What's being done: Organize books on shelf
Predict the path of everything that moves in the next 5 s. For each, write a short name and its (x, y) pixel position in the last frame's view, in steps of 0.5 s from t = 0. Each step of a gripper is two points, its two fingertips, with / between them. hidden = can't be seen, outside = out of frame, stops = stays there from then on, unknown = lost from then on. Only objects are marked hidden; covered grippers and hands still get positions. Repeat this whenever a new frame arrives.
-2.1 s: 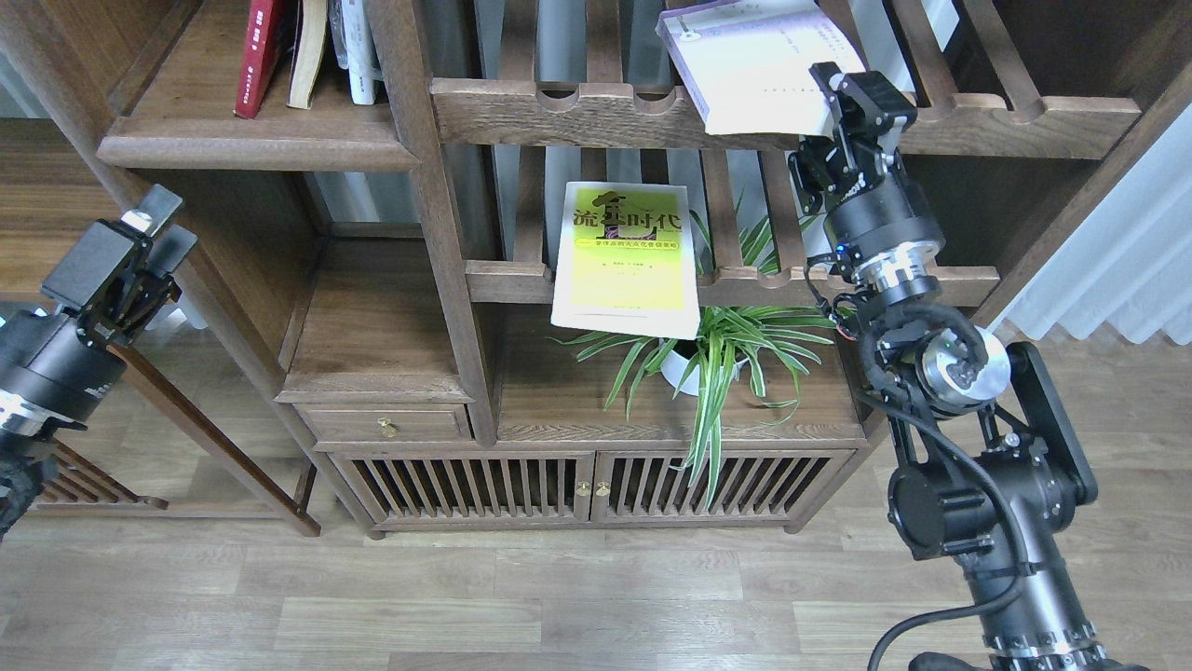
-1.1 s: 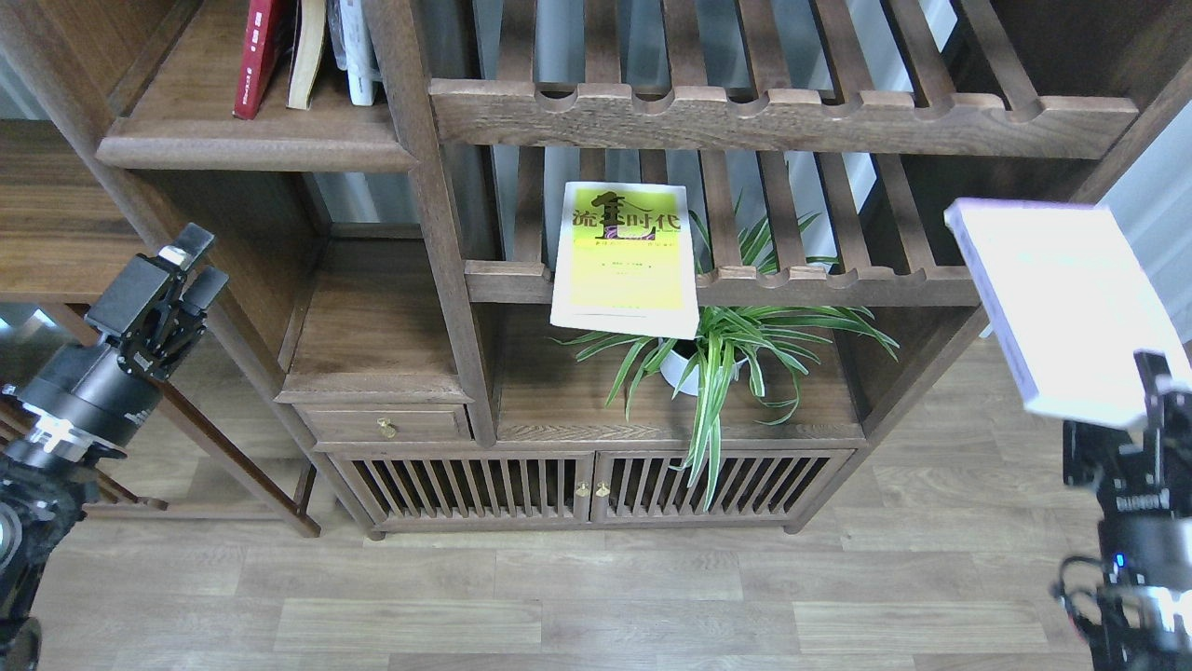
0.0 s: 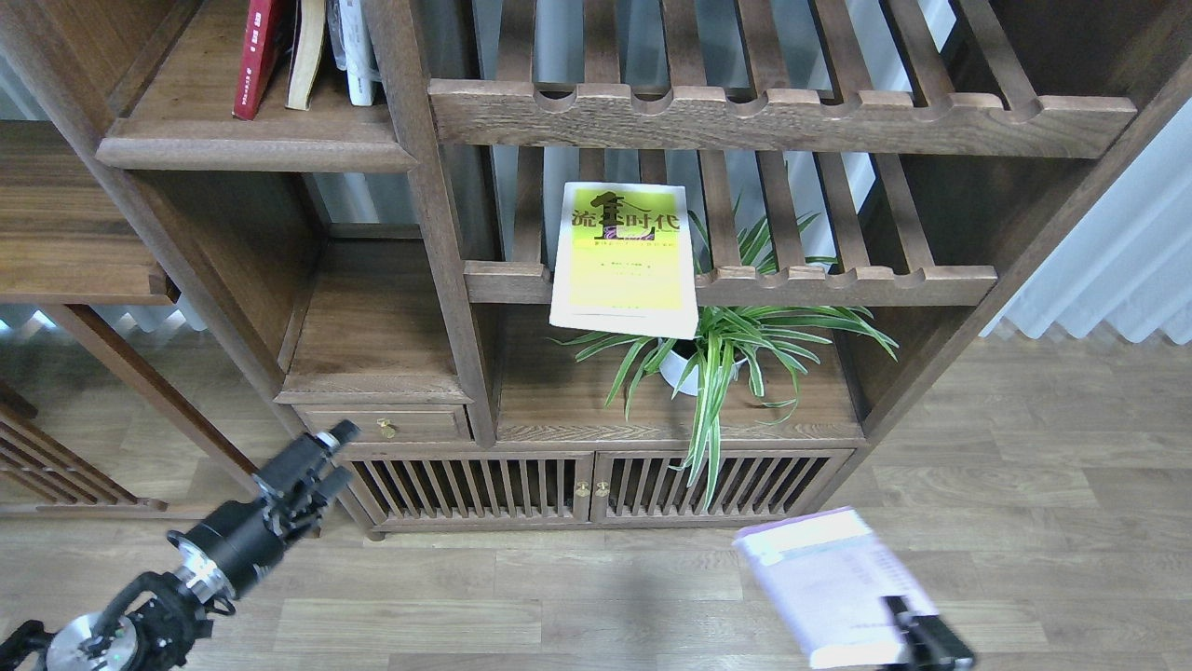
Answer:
pale lavender book: (836, 589) (714, 582) (630, 563) (561, 564) (528, 587) (523, 600) (503, 596) (373, 590) (220, 535) (205, 438) (126, 264)
robot's left gripper: (347, 436)/(403, 489) (396, 486)/(448, 542) (392, 521)/(440, 574) (418, 544)/(465, 598) (458, 565)/(500, 617) (506, 579)/(516, 591) (512, 573)/(514, 575) (385, 582)/(387, 585) (251, 473)/(253, 477) (197, 410)/(201, 413) (102, 249)/(109, 251)
robot's right gripper: (861, 607)/(853, 607) (725, 558)/(717, 561) (658, 548)/(649, 551) (609, 566)/(598, 572) (586, 586)/(575, 592) (575, 599)/(565, 606) (612, 588)/(547, 636) (693, 541)/(632, 583) (692, 523)/(631, 566) (690, 531)/(628, 574) (688, 534)/(627, 576)

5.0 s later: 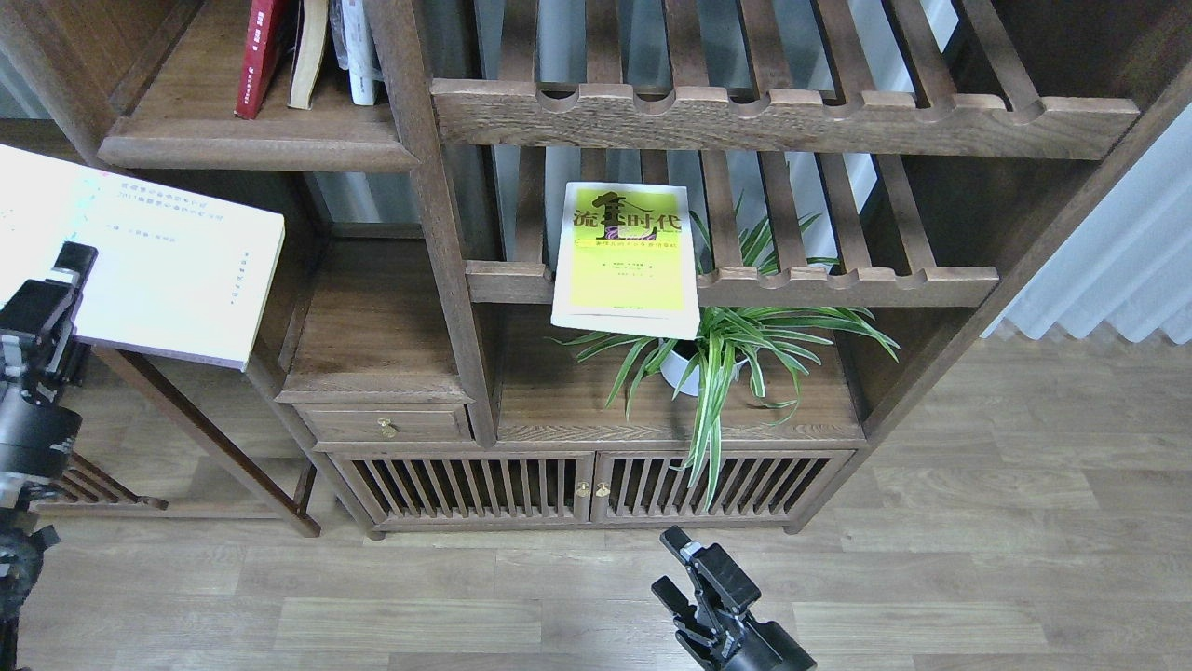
pale lavender book: (123, 257) (91, 149) (116, 41) hidden hidden (249, 1) (260, 2) (258, 5) (250, 22) (235, 39) (236, 40)
red book: (261, 52) (261, 52) (261, 52) (261, 52) (261, 52) (276, 51) stops
robot's left gripper: (101, 245)/(107, 246) (20, 113)/(27, 116) outside outside outside outside outside outside outside outside outside
robot's right gripper: (688, 535)/(627, 577) (690, 536)/(628, 578) (691, 538)/(629, 579) (690, 537)/(627, 577) (689, 536)/(626, 577) (685, 535)/(623, 575) (681, 535)/(619, 575) (680, 535)/(617, 575) (676, 538)/(613, 577) (674, 543)/(611, 582) (654, 542)/(590, 580)

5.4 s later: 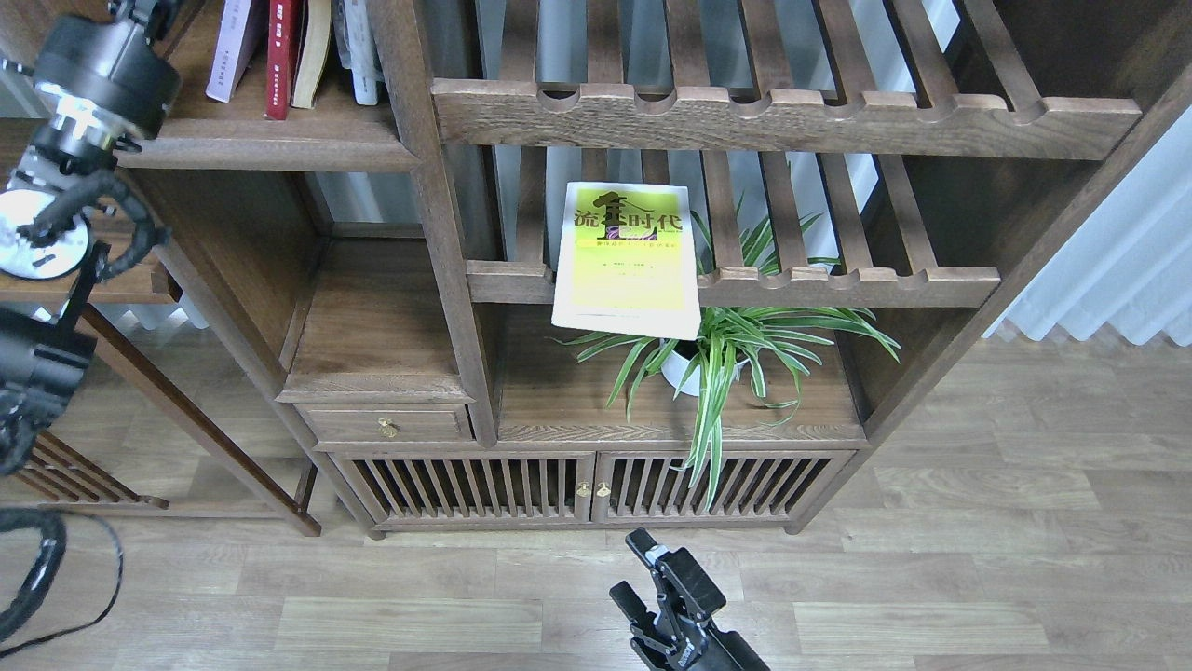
robot's left gripper: outside (155, 111)/(246, 173) (201, 353)/(268, 403) (196, 374)/(262, 424) (175, 415)/(244, 464) (163, 422)/(236, 471) (155, 427)/(229, 475) (155, 426)/(228, 474) (154, 427)/(228, 475) (152, 426)/(227, 474) (144, 423)/(220, 471)
robot's right gripper: (652, 541)/(587, 579) (647, 543)/(583, 582) (662, 489)/(598, 528) (671, 528)/(620, 593) (620, 489)/(556, 547) (599, 418)/(537, 474) (599, 364)/(543, 421) (614, 337)/(558, 388) (640, 311)/(581, 353) (650, 303)/(591, 340) (658, 293)/(604, 322)

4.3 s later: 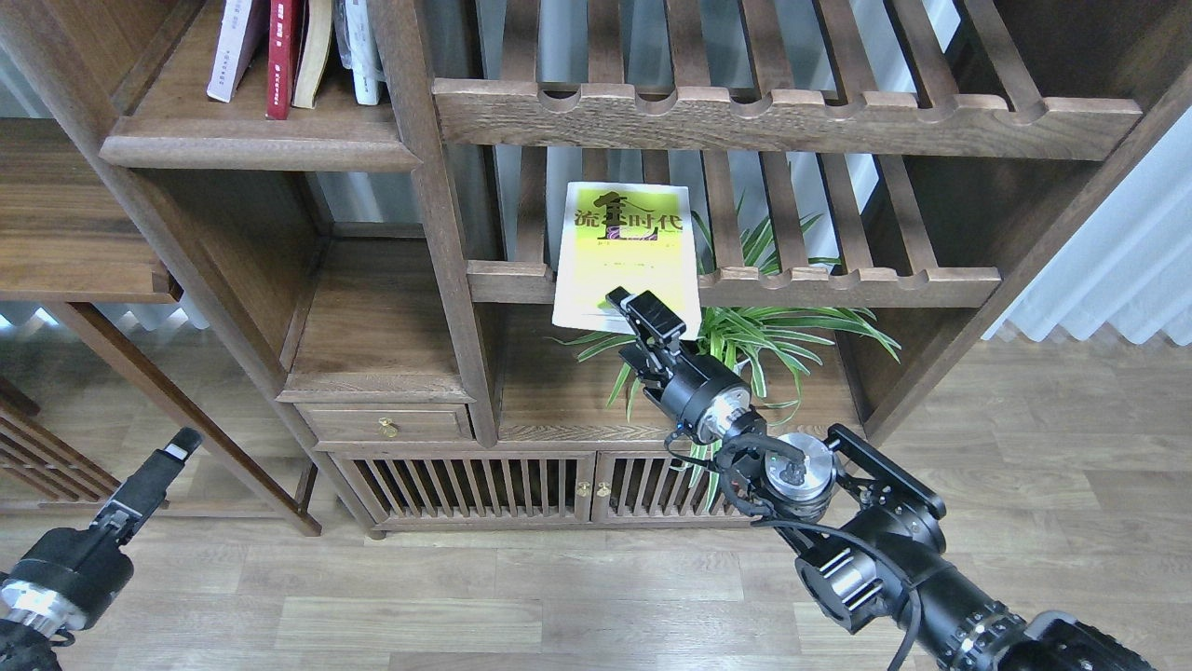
yellow-green book: (626, 259) (626, 259) (626, 259) (626, 256) (601, 255) (612, 284) (609, 347) (566, 409) (503, 475) (471, 515) (468, 522)
robot's left gripper: (153, 425)/(227, 473) (144, 423)/(221, 471) (140, 426)/(216, 474) (125, 427)/(203, 473) (106, 445)/(185, 489) (108, 448)/(187, 491) (106, 470)/(186, 511) (130, 488)/(209, 525) (154, 463)/(235, 486) (256, 423)/(330, 449) (331, 456)/(390, 493)
robot's right gripper: (648, 305)/(588, 344) (657, 292)/(599, 324) (655, 299)/(615, 319) (654, 297)/(638, 305) (620, 277)/(605, 283) (627, 307)/(619, 310) (634, 378)/(630, 380) (589, 435)/(585, 438) (532, 499)/(528, 502) (490, 555)/(486, 559) (488, 560)/(484, 565)

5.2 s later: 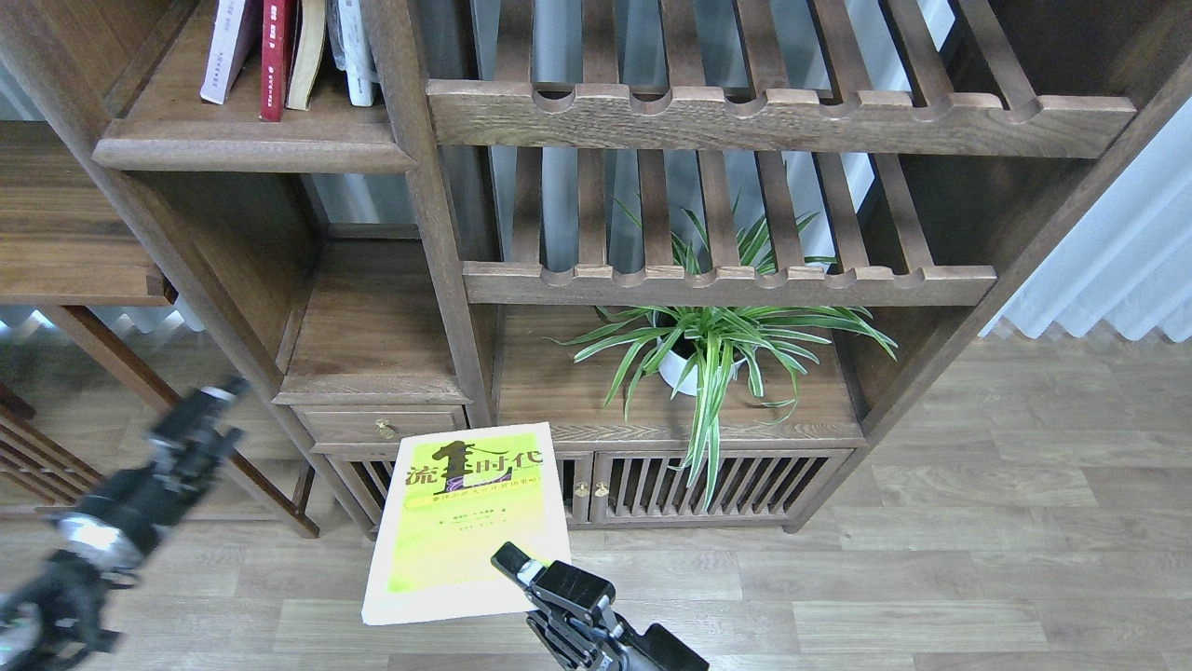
yellow-green book: (468, 524) (467, 522) (464, 522) (421, 537) (424, 534) (435, 529) (493, 518) (505, 394) (448, 304) (440, 289) (429, 328)
robot's left gripper: (232, 394)/(304, 432) (56, 423)/(149, 448) (91, 427)/(174, 463) (254, 418)/(303, 481) (277, 403)/(341, 452) (231, 394)/(297, 443) (198, 404)/(263, 455) (174, 361)/(249, 400) (210, 296)/(283, 337) (236, 270)/(312, 310) (240, 283)/(315, 326)
robot's right gripper: (488, 560)/(484, 564) (488, 558)/(483, 563) (486, 558)/(482, 562) (445, 569)/(440, 575) (456, 559)/(452, 565) (463, 551)/(459, 558) (499, 555)/(494, 561) (528, 424)/(524, 428) (474, 332)/(470, 337) (467, 353)/(462, 358) (452, 386)/(448, 392)

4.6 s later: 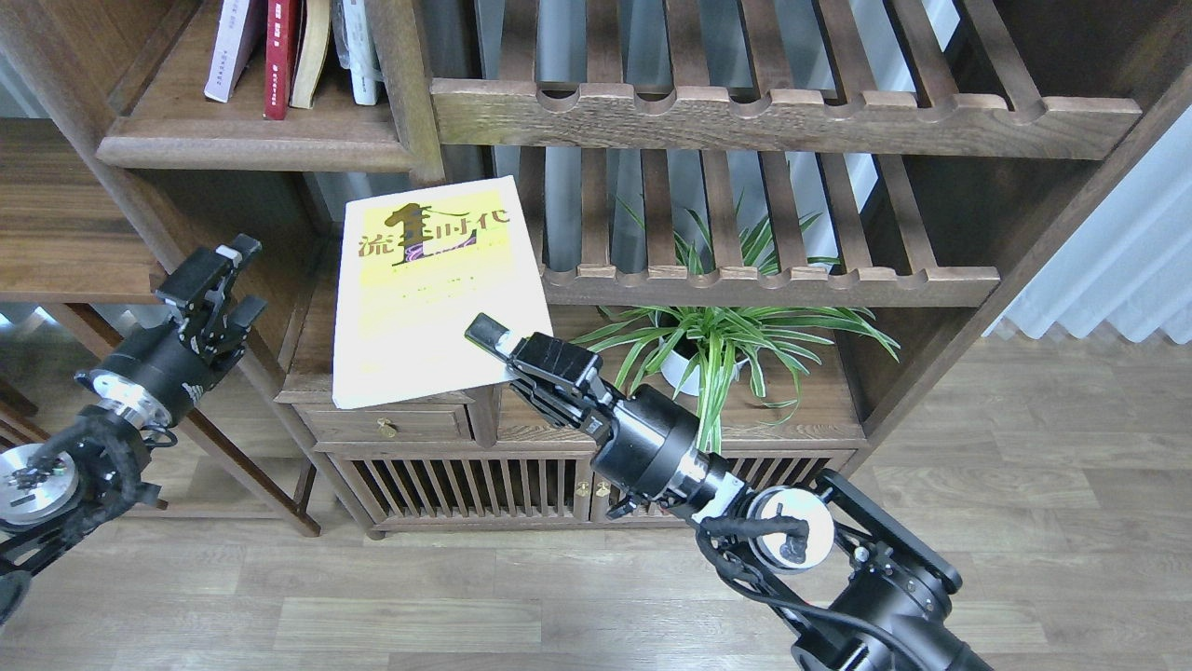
yellow-green book: (440, 291) (425, 338) (412, 384) (427, 392) (432, 398) (420, 407) (368, 418) (315, 430) (250, 421) (132, 356) (63, 228)
robot's left gripper: (239, 280)/(314, 321) (246, 282)/(321, 325) (331, 295)/(397, 336) (409, 318)/(457, 352) (440, 353)/(444, 356) (406, 372)/(407, 372) (382, 384)/(383, 385) (317, 392)/(317, 392) (202, 414)/(204, 416) (110, 294)/(112, 296) outside
robot's right gripper: (454, 373)/(450, 378) (453, 389)/(449, 395) (441, 411)/(437, 417) (435, 420)/(431, 426) (435, 421)/(431, 427) (465, 403)/(459, 411) (521, 367)/(510, 379) (601, 344)/(537, 408) (619, 407)/(553, 467) (629, 423)/(562, 483) (640, 432)/(573, 488)

